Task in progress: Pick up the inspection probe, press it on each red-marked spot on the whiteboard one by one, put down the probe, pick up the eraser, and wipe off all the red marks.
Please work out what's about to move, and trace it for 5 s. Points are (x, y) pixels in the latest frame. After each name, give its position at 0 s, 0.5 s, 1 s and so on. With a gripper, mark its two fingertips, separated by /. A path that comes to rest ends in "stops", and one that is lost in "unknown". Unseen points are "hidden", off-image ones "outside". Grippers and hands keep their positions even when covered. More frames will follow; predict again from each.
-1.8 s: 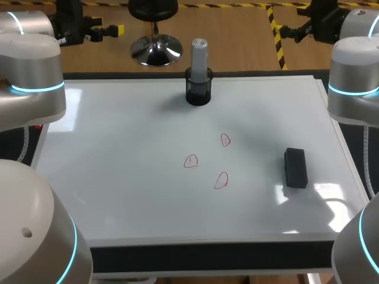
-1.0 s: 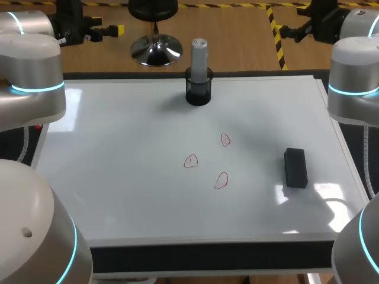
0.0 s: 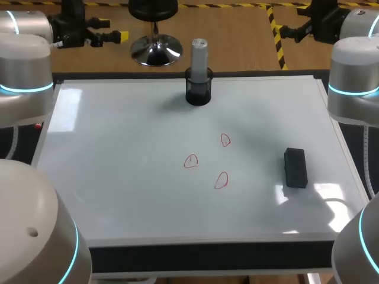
robot's left gripper: (110, 23)/(126, 32) (117, 26)/(128, 39) (125, 28)/(132, 43) (134, 26)/(136, 43) (143, 26)/(141, 44) (152, 31)/(149, 47) (160, 36)/(156, 53) (169, 44)/(162, 60) (180, 49)/(172, 64) (190, 54)/(182, 70) (198, 57)/(189, 72)

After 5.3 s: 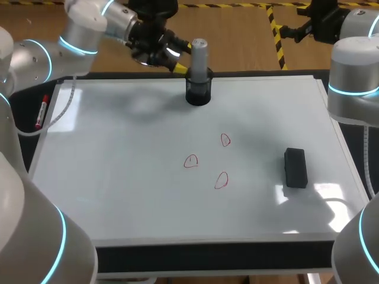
gray inspection probe: (199, 67) (199, 67) (199, 67) (199, 67) (198, 70) (197, 67) (196, 55) (193, 45) (190, 40) (188, 38) (188, 37)
robot's left gripper: (196, 53)/(188, 68) (199, 52)/(191, 68) (202, 57)/(195, 72) (204, 61)/(197, 76) (206, 65)/(202, 74) (205, 62)/(201, 70) (206, 50)/(200, 59) (201, 39)/(196, 48) (200, 33)/(194, 43) (197, 31)/(191, 41) (197, 31)/(192, 42)

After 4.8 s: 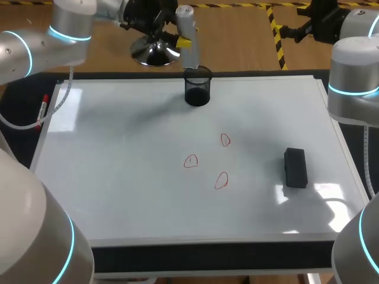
gray inspection probe: (188, 37) (188, 37) (185, 39) (174, 45) (160, 53) (148, 64) (141, 79) (142, 96) (149, 113) (164, 124) (178, 132)
robot's left gripper: (197, 31)/(192, 42) (197, 31)/(192, 42) (196, 32)/(190, 42) (185, 36)/(179, 46) (170, 46)/(163, 57) (157, 57)/(151, 69) (150, 74)/(142, 86) (153, 90)/(146, 103) (159, 106)/(153, 120) (175, 117)/(169, 132) (189, 125)/(183, 140)

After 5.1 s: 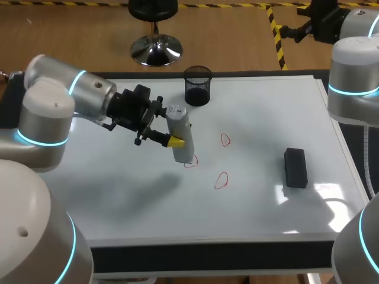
gray inspection probe: (181, 134) (187, 132) (187, 133) (188, 139) stops
robot's left gripper: (191, 126)/(185, 141) (198, 125)/(193, 139) (197, 126)/(192, 140) (198, 132)/(193, 146) stops
robot's right gripper: (275, 27)/(294, 12) (275, 27)/(294, 12) (275, 27)/(294, 12) (275, 27)/(294, 12) (275, 27)/(294, 12) (275, 27)/(294, 12) (275, 27)/(294, 12) (275, 27)/(294, 12) (273, 18)/(295, 8) (262, 15)/(285, 12) (266, 12)/(288, 12)

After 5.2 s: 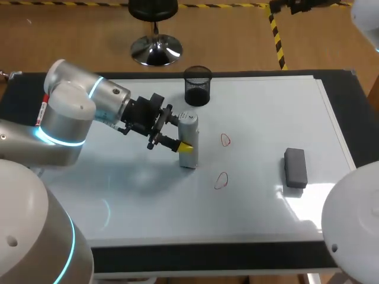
robot's right gripper: (266, 13)/(288, 12) (261, 19)/(286, 21) (255, 36)/(285, 37) (253, 49)/(287, 51) (252, 66)/(288, 70) (269, 80)/(306, 87) (277, 90)/(315, 99) (277, 91)/(316, 100) (278, 91)/(316, 100) (276, 103)/(314, 112) (277, 122)/(314, 130)

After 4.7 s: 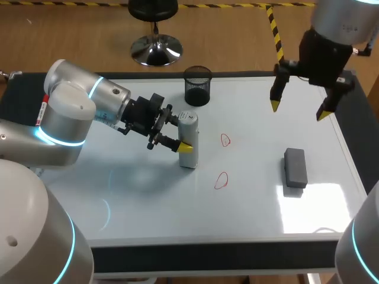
robot's right gripper: (276, 111)/(314, 120) (276, 127)/(312, 135) (279, 140)/(314, 149) (286, 151)/(321, 157) (292, 158)/(325, 162) (291, 158)/(323, 161) (284, 161)/(314, 164) (281, 165)/(310, 168) (281, 168)/(311, 172) (282, 170)/(311, 173) (288, 170)/(303, 172)

